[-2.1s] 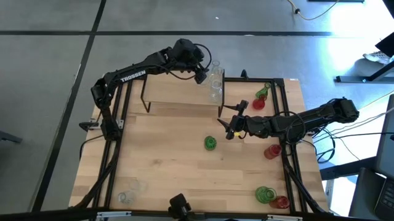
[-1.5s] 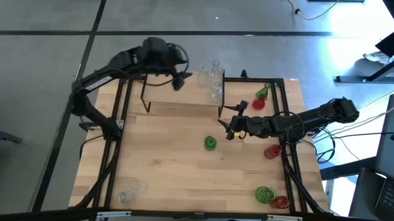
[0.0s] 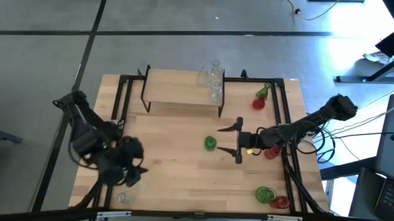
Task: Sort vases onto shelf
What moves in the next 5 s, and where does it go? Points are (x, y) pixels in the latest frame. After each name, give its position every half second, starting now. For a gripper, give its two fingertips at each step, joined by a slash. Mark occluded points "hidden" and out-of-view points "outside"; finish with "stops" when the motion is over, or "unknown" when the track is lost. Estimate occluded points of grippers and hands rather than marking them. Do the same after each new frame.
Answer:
clear glass vase: (138, 186) (138, 186) (138, 186) (138, 186) (138, 186) (138, 186) (145, 180) (160, 165) (176, 139) (191, 107) (197, 92)
robot's left gripper: (144, 158)/(147, 170) (127, 171)/(130, 182) (119, 179)/(124, 189) (127, 178)/(130, 190) (134, 177)/(137, 189) (139, 175)/(142, 186) (143, 174)/(146, 182) (160, 159)/(163, 167) (178, 133)/(180, 141) (189, 96)/(192, 104) (188, 81)/(191, 88)

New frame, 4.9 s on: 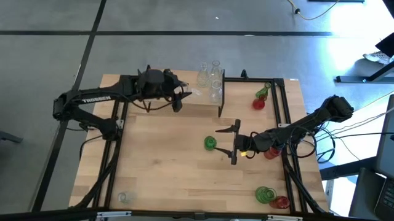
clear glass vase: (196, 93) (201, 88) (203, 85) stops
robot's left gripper: (188, 84)/(191, 92) (195, 78)/(198, 85) (200, 77)/(203, 84) (200, 75)/(203, 82) (200, 76)/(204, 83) (200, 75)/(204, 83) (201, 75)/(205, 83) (200, 74)/(204, 82) (200, 73)/(205, 82) (200, 70)/(205, 82) (193, 74)/(198, 87)
robot's right gripper: (213, 146)/(215, 131) (213, 140)/(218, 125) (214, 140)/(218, 126) (213, 136)/(217, 122) stops

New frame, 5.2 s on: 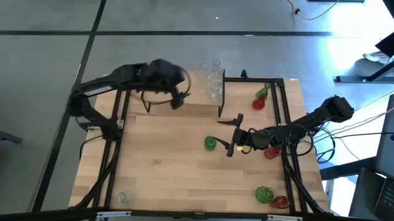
clear wide-mouth glass vase: (126, 197) (126, 197) (126, 197) (126, 197) (126, 197) (126, 197) (126, 197) (126, 197) (126, 197) (130, 195) (136, 192)
robot's left gripper: (184, 80)/(189, 94) (166, 121)/(167, 136) (156, 149)/(158, 164) (138, 169)/(140, 184) (115, 177)/(122, 191) (115, 190)/(121, 204) (117, 190)/(124, 204) (118, 192)/(124, 204) (122, 193)/(126, 201) (127, 190)/(130, 197) (146, 174)/(149, 181)
robot's right gripper: (213, 136)/(217, 122) (213, 137)/(217, 123) (213, 141)/(216, 127) (213, 145)/(214, 129) (211, 150)/(211, 135) stops

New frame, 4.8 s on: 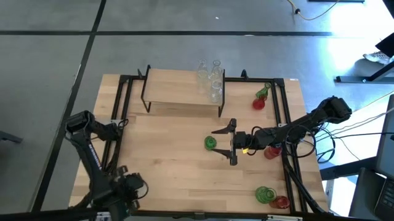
clear wide-mouth glass vase: (136, 192) hidden hidden hidden hidden (184, 145) stops
robot's left gripper: (135, 183)/(138, 190) (161, 159)/(163, 166) (182, 146)/(183, 153) (183, 141)/(184, 147) (184, 139)/(186, 146) (184, 138)/(186, 147) (181, 136)/(182, 145) (178, 145)/(179, 154) (176, 140)/(178, 149) (179, 140)/(181, 149) (184, 140)/(185, 148)

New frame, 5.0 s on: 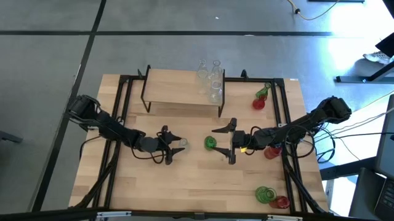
clear wide-mouth glass vase: (184, 145) (184, 145) (185, 141) (191, 124) (196, 100) (198, 94) stops
robot's left gripper: (184, 140)/(185, 148) (189, 141)/(190, 149) (190, 142)/(190, 146) (195, 116)/(196, 122) (198, 93)/(201, 97) (199, 85)/(202, 88) (200, 86)/(203, 90) stops

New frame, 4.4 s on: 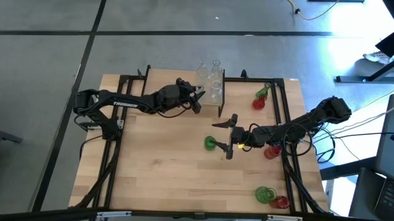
robot's left gripper: (202, 87)/(205, 91) (201, 86)/(205, 91) (201, 85)/(205, 90) (200, 83)/(207, 91) (200, 79)/(206, 87) (181, 85)/(188, 93) (185, 88)/(192, 96) (187, 87)/(194, 94) (187, 91)/(193, 99) (190, 92)/(196, 99) (188, 95)/(194, 103)

